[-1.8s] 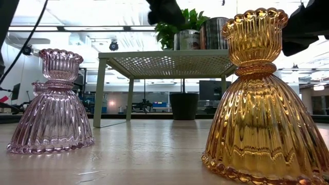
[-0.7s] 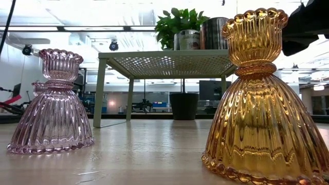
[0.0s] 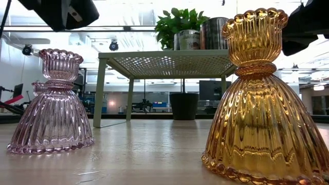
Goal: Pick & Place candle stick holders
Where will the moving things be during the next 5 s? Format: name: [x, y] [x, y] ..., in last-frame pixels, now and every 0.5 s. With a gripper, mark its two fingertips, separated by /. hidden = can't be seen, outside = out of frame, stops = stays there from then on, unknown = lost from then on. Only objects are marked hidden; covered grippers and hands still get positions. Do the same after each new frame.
pink glass candlestick holder: [54, 103] [54, 103] [57, 103] [58, 103] [55, 99] [68, 84] [104, 46] [138, 23] [152, 39] [155, 55] [158, 56]
robot's left gripper: [59, 22]/[37, 2] [65, 51]/[45, 40] [63, 71]/[41, 64] [54, 69]/[51, 68] [68, 39]/[67, 39] [78, 42]/[78, 42] [95, 17]/[95, 17] outside [146, 22]/[146, 22] [153, 43]/[153, 43] [157, 44]/[157, 44]

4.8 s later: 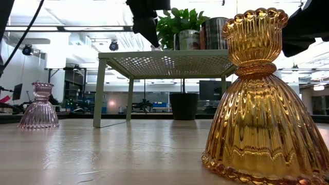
amber glass candlestick holder: [263, 102] [263, 102] [263, 102] [263, 102] [263, 102] [263, 102] [263, 102] [263, 102] [255, 102] [239, 96] [202, 56]
robot's left gripper: [156, 44]/[156, 44] [158, 43]/[158, 44] [160, 40]/[160, 43] [165, 14]/[166, 16] outside outside outside outside [256, 35]/[254, 25] [233, 49]/[233, 49] outside
robot's right gripper: [265, 37]/[265, 37] [265, 38]/[265, 38] [265, 38]/[265, 38] [265, 38]/[265, 38] [274, 9]/[274, 9] outside outside outside outside outside outside

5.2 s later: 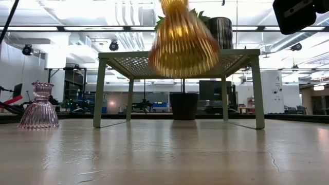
amber glass candlestick holder: [182, 32] [170, 5] [160, 38] [157, 45] stops
robot's left gripper: outside outside [155, 17]/[155, 17] [155, 29]/[155, 29] [157, 29]/[156, 30] [153, 6]/[153, 6] [86, 9]/[84, 7] [38, 56]/[33, 56] [29, 81]/[23, 83] [48, 68]/[44, 69] [44, 88]/[39, 91]
robot's right gripper: outside outside outside outside outside outside outside outside [290, 1]/[290, 1] stops

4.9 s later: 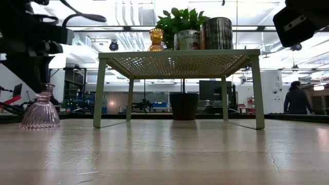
pink glass candlestick holder: [42, 106] [43, 103] [60, 73] [93, 31] [120, 36] [130, 45] [136, 48] stops
robot's left gripper: [45, 86]/[40, 88] [42, 89]/[40, 90] [51, 63]/[51, 63] [86, 7]/[85, 7] [114, 19]/[114, 19] [131, 40]/[130, 40] [135, 37]/[135, 37] [137, 38]/[136, 38] [139, 22]/[140, 21] [132, 5]/[131, 5] [100, 9]/[100, 9]
robot's right gripper: [289, 4]/[289, 4] [285, 7]/[285, 7] [285, 7]/[285, 7] [283, 9]/[283, 9] [280, 10]/[280, 10] [281, 15]/[281, 15] [281, 15]/[281, 15] [281, 15]/[281, 15] [281, 16]/[281, 16] outside [268, 2]/[268, 2]

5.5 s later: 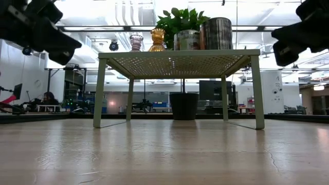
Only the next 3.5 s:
robot's left gripper: [79, 39]/[79, 38] [73, 44]/[73, 44] [74, 47]/[74, 47] stops
robot's right gripper: [274, 32]/[274, 32] [269, 25]/[269, 25] [268, 36]/[268, 36] stops

